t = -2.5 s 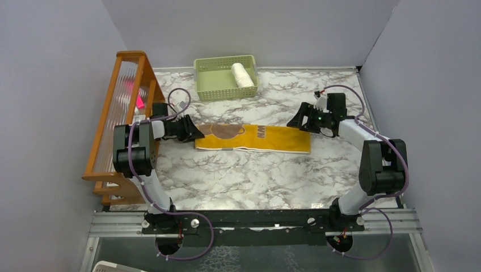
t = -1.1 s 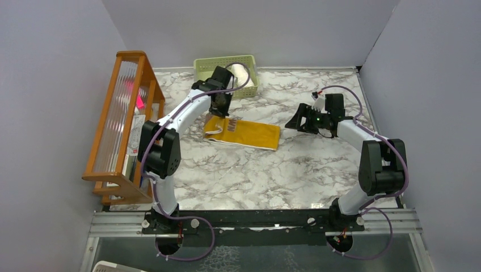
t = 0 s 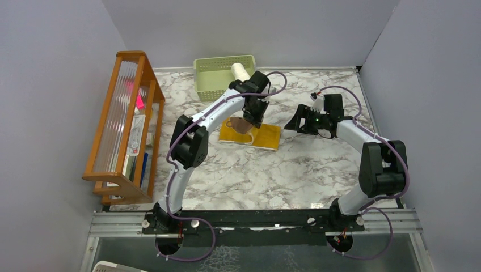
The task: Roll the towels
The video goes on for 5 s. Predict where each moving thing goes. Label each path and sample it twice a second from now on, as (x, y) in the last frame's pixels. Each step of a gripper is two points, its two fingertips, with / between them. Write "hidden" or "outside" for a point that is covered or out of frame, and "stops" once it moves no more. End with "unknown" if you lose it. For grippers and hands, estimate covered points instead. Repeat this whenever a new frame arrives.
robot's left gripper: (259, 127)/(259, 128) (266, 126)/(267, 126) (266, 133)/(271, 134) (249, 116)/(261, 117) (229, 128)/(241, 127) (225, 120)/(237, 118) (224, 118)/(235, 117) (220, 120)/(232, 118) (211, 117)/(222, 114) (197, 116)/(207, 111) (192, 117)/(202, 111)
robot's right gripper: (286, 127)/(298, 131) (286, 127)/(298, 131) (285, 127)/(297, 130) (277, 129)/(289, 130) (268, 140)/(282, 143) (274, 132)/(289, 137) (274, 134)/(284, 137) (276, 136)/(281, 138) (272, 128)/(273, 129) (244, 101)/(245, 101) (211, 105)/(212, 105)

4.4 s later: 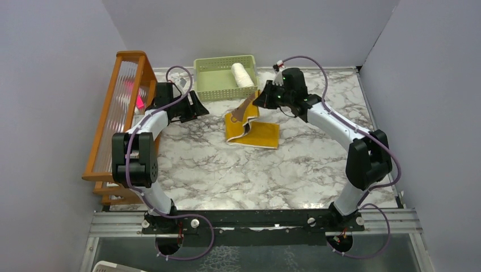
yellow towel with brown bear print: (250, 127) (244, 128) (239, 128) (241, 128) (243, 128) (244, 128) (242, 129) (242, 129) (242, 130) (240, 130) (238, 129)
robot's left gripper: (198, 116)/(209, 112) (193, 116)/(203, 111) (191, 117)/(201, 112) (191, 120)/(202, 115) (194, 117)/(204, 111) (215, 101)/(225, 104) (207, 113)/(222, 116) (215, 113)/(230, 116) (216, 116)/(229, 118) (222, 118)/(225, 118) (210, 113)/(210, 113)
robot's right gripper: (253, 104)/(254, 104) (218, 104)/(219, 104) (206, 103)/(206, 103) (224, 121)/(225, 121) (232, 105)/(233, 105) (221, 107)/(222, 107) (220, 107)/(220, 107) (218, 109)/(219, 109) (217, 110)/(218, 110) (217, 111)/(218, 111) (221, 104)/(230, 105)

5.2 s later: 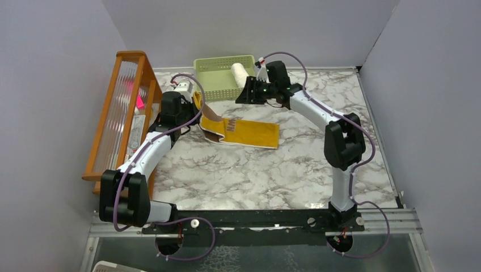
robot's left gripper: (201, 113)/(201, 113) (201, 112)/(202, 113) (193, 114)/(197, 114) (169, 120)/(187, 112) (185, 131)/(197, 125) (186, 138)/(195, 134) (188, 138)/(193, 135) (187, 134)/(189, 133) (178, 136)/(190, 132) (178, 133)/(187, 130) (183, 131)/(189, 129)
robot's right gripper: (235, 103)/(242, 104) (230, 128)/(231, 128) (219, 130)/(220, 129) (239, 136)/(243, 136) (258, 137)/(261, 138) (262, 138)/(265, 138) stops

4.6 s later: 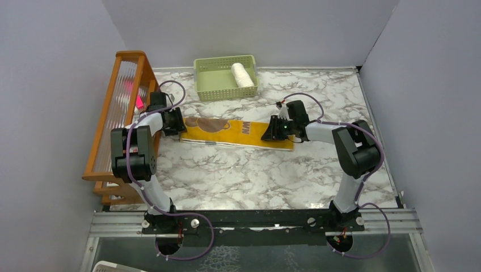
yellow towel with brown bear print: (237, 134) (237, 133) (235, 131) (238, 131) (249, 133) (257, 134) stops
robot's left gripper: (179, 133)/(187, 130) (187, 131)/(188, 130) (187, 132)/(187, 132) (192, 117)/(193, 117) (230, 121)/(231, 121) (262, 126)/(263, 126) (268, 125)/(268, 125) (273, 128)/(273, 128) (272, 129)/(285, 131) (245, 115)/(253, 114) (242, 130)/(248, 130)
robot's right gripper: (262, 138)/(265, 138) (262, 138)/(265, 138) (262, 139)/(265, 139) (261, 126)/(269, 127) (275, 116)/(285, 118) (281, 117)/(292, 121) (287, 118)/(298, 123) (288, 119)/(300, 126) (289, 119)/(300, 125) (271, 119)/(280, 121) (263, 134)/(271, 138)

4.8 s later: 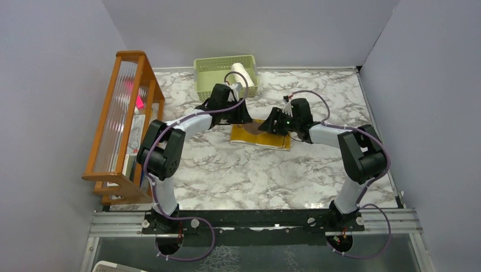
yellow towel with brown bear print: (260, 135) (258, 131) (256, 128) (254, 125) (252, 122) (252, 122) (250, 127) (247, 136) stops
robot's left gripper: (245, 121)/(251, 121) (239, 132)/(245, 132) (247, 141)/(251, 139) (240, 123)/(249, 120) (221, 125)/(229, 121) (216, 127)/(224, 123) (216, 128)/(223, 124) (211, 127)/(218, 123) (212, 125)/(219, 122) (216, 128)/(222, 126) (241, 145)/(244, 145)
robot's right gripper: (259, 128)/(268, 131) (261, 129)/(269, 132) (249, 110)/(257, 112) (259, 112)/(270, 107) (239, 153)/(242, 136) (240, 146)/(241, 136) (241, 143)/(241, 141) (238, 153)/(238, 152) stops

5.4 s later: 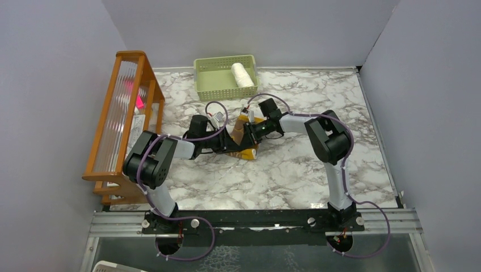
yellow towel with brown bear print: (245, 137) (254, 130) (261, 127) (261, 127) (259, 128) (255, 135) (257, 135) (261, 132) (260, 131) stops
robot's left gripper: (237, 149)/(240, 148) (236, 149)/(239, 148) (236, 149)/(240, 148) (237, 149)/(240, 148) (235, 147)/(238, 146) (232, 127)/(235, 127) (243, 133)/(245, 133) (249, 139)/(251, 139) stops
robot's right gripper: (239, 150)/(241, 149) (248, 138)/(259, 132) (249, 145)/(257, 126) (261, 158)/(265, 143) (260, 148)/(260, 147) (251, 155)/(252, 155) (252, 154)/(252, 154) (256, 152)/(257, 152) (256, 150)/(256, 150) (253, 136)/(263, 140) (253, 156)/(260, 138)

